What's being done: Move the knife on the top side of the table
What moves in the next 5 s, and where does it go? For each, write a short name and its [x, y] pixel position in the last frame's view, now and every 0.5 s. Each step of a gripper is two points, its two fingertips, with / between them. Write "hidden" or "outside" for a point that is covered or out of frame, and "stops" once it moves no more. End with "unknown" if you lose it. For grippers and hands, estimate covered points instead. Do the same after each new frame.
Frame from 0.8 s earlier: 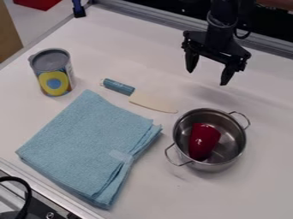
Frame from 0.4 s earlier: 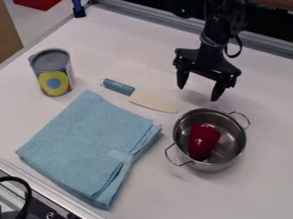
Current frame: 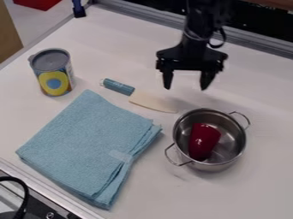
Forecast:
toy knife with blue handle: [139, 97] [139, 97] [139, 97] [139, 97] [140, 95] [143, 90] [146, 82] [163, 67] [190, 60] [191, 65] [179, 61]
black robot gripper: [167, 89]/[203, 90] [140, 91]/[164, 76] [128, 91]/[147, 71] [124, 94]/[139, 74] [125, 94]/[136, 77] [127, 89]/[135, 78] [132, 82]/[136, 76] [149, 67]/[154, 61] [176, 60]/[181, 53] [177, 61]/[185, 55] [173, 50]/[184, 48]

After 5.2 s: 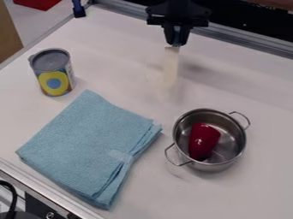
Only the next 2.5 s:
toy knife with blue handle: [173, 58] [146, 57] [132, 54] [124, 52] stops
black robot gripper: [171, 44]/[183, 45] [151, 47]/[161, 51] [138, 47]/[147, 51] [128, 45]/[139, 50] [120, 41]/[138, 48] [115, 36]/[139, 45]

